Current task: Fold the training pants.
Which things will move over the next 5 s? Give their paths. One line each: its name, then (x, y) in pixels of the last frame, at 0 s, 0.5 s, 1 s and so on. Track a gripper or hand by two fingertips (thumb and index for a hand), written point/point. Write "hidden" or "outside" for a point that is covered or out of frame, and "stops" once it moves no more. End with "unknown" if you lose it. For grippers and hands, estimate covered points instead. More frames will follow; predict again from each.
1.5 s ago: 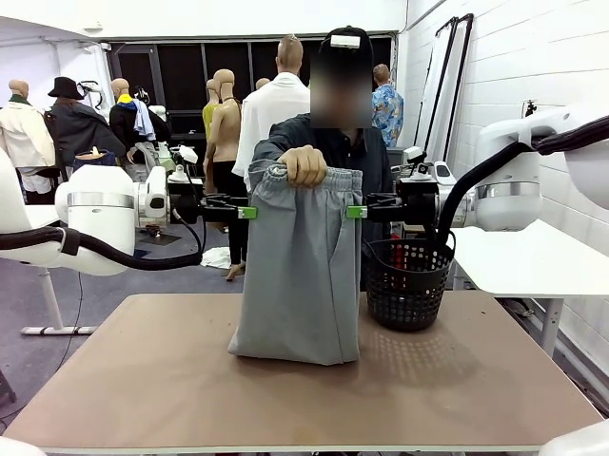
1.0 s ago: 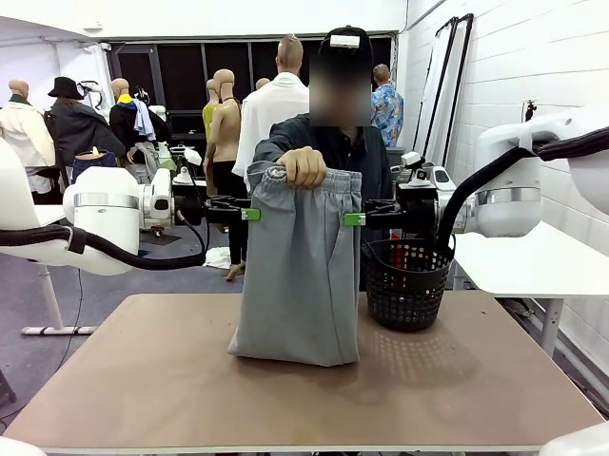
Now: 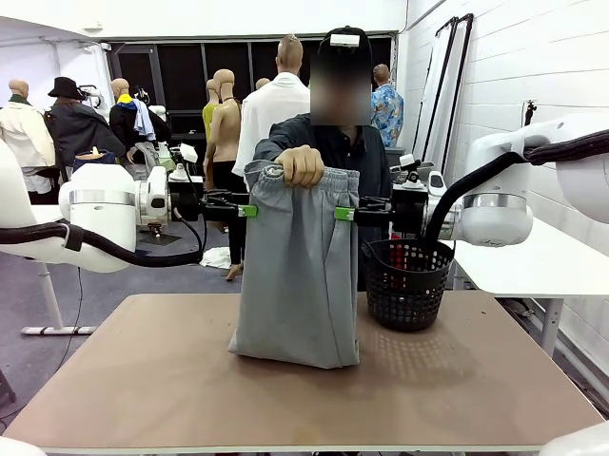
hand on the left: (316, 176)/(313, 184) (317, 175)/(314, 183) (318, 174)/(315, 183) (317, 176)/(315, 184) (316, 176)/(313, 184) (315, 176)/(313, 184) (314, 177)/(311, 185) (313, 180)/(311, 189) (313, 182)/(311, 192) (320, 178)/(318, 182) (338, 168)/(334, 154)
robot's left gripper: (257, 211)/(250, 198) (260, 212)/(255, 199) (268, 213)/(265, 200) (279, 216)/(278, 202) (286, 219)/(286, 207) (291, 214)/(291, 206) (291, 213)/(291, 211) (290, 217)/(290, 216) stops
robot's right gripper: (341, 204)/(335, 212) (337, 204)/(332, 212) (331, 203)/(328, 211) (324, 207)/(322, 216) (321, 206)/(319, 215) (317, 208)/(316, 213) (316, 209)/(316, 210) (315, 214)/(315, 215) stops

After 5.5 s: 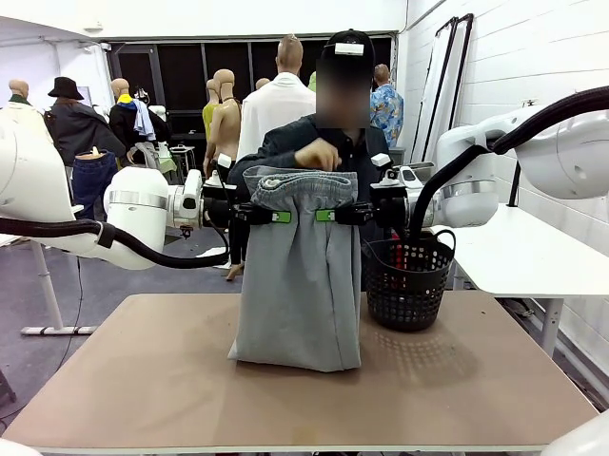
gray training pants: (298, 272) (298, 272) (298, 272) (298, 272) (298, 272) (298, 272) (298, 272) (297, 273) (294, 275) (291, 278) (291, 282)
black perforated plastic basket: (407, 283) (407, 283) (407, 283) (407, 283) (407, 283) (407, 283) (407, 283) (407, 282) (408, 280) (409, 271) (413, 235)
hand on the left: (340, 162)/(334, 169) outside outside outside outside outside outside outside outside outside (378, 240)/(393, 258)
robot's left gripper: (290, 217)/(290, 216) (290, 217)/(290, 216) (290, 217)/(290, 216) (290, 217)/(290, 216) (290, 217)/(290, 216) (290, 217)/(290, 216) (290, 217)/(290, 216) (290, 217)/(290, 216) (284, 214)/(283, 213) (278, 228)/(278, 227) (278, 230)/(278, 230)
robot's right gripper: (316, 215)/(317, 215) (316, 215)/(317, 215) (316, 215)/(317, 215) (316, 215)/(317, 215) (316, 215)/(317, 215) (316, 215)/(317, 215) (316, 215)/(317, 215) (317, 215)/(317, 216) (311, 211)/(311, 212) (306, 223)/(306, 224) (306, 225)/(306, 226)

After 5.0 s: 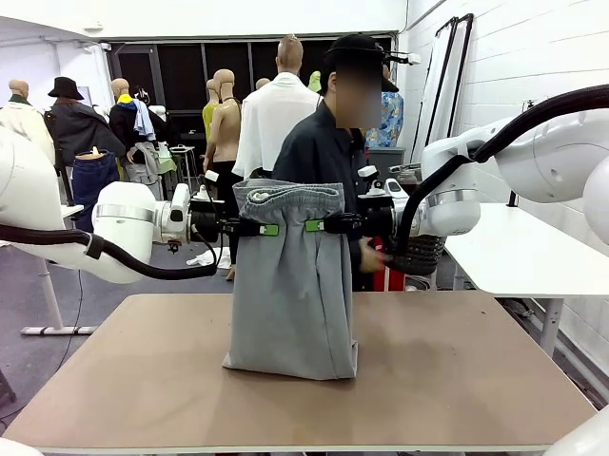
gray training pants: (291, 282) (293, 274) (293, 248) (293, 240) (294, 246) (294, 253) (293, 279) (292, 295) (292, 297) (289, 318) (288, 336)
black perforated plastic basket: (413, 235) (435, 210) (467, 214) (478, 218) (479, 221) stops
hand on the left: (378, 240)/(393, 258) (428, 212)/(442, 226) (458, 199)/(477, 209) outside outside outside outside outside outside outside outside
robot's left gripper: (278, 230)/(278, 230) (283, 215)/(283, 215) (286, 185)/(286, 184) (286, 158)/(285, 158) (287, 176)/(286, 176) (281, 199)/(280, 199) (279, 237)/(278, 238) (276, 259)/(276, 260) (277, 262)/(277, 262) (271, 291)/(271, 292) (266, 316)/(266, 318)
robot's right gripper: (306, 225)/(306, 226) (307, 211)/(307, 212) (304, 181)/(305, 181) (301, 155)/(301, 156) (301, 170)/(301, 171) (303, 194)/(303, 194) (306, 233)/(306, 232) (305, 256)/(305, 255) (305, 258)/(305, 257) (301, 285)/(301, 284) (298, 311)/(298, 310)

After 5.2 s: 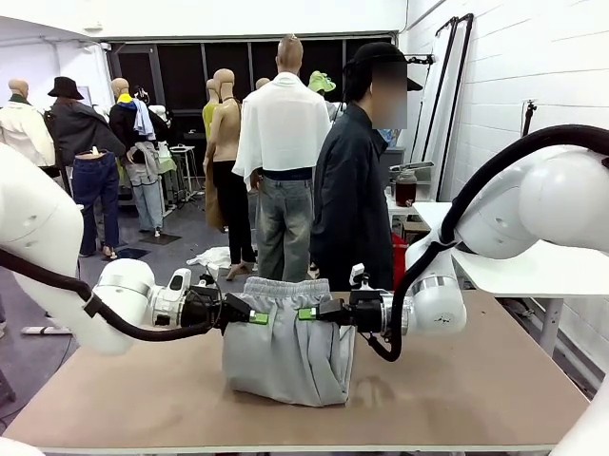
robot's left gripper: (267, 321)/(267, 323) (275, 317)/(275, 319) (277, 317)/(277, 319) (281, 312)/(280, 314) (281, 313)/(281, 315) (279, 313)/(278, 315) (284, 313)/(283, 315) (287, 314)/(286, 316) (286, 318)/(286, 320) (286, 318)/(285, 321) (280, 313)/(275, 327)
robot's right gripper: (299, 316)/(299, 314) (305, 313)/(305, 311) (305, 314)/(304, 312) (306, 311)/(306, 310) (305, 313)/(304, 311) (303, 310)/(303, 308) (308, 311)/(307, 310) (310, 313)/(310, 311) (310, 316)/(309, 315) (311, 318)/(310, 315) (323, 320)/(319, 308)

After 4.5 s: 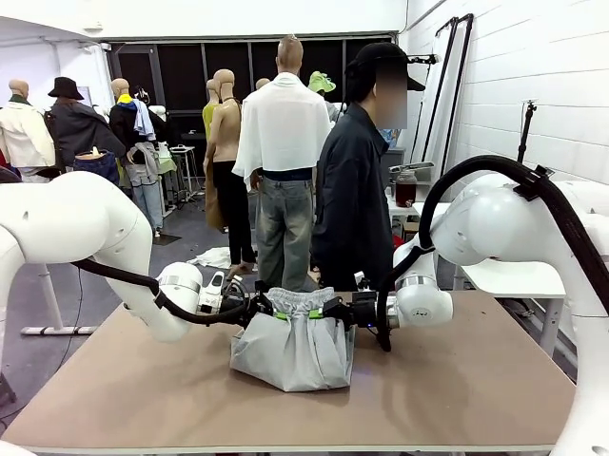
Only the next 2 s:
robot's left gripper: (286, 318)/(285, 321) (280, 313)/(275, 327) (274, 307)/(265, 333) (246, 298)/(237, 325) (244, 290)/(236, 317)
robot's right gripper: (311, 318)/(310, 315) (323, 320)/(319, 308) (343, 322)/(334, 302) (352, 316)/(341, 296) (352, 313)/(342, 293)

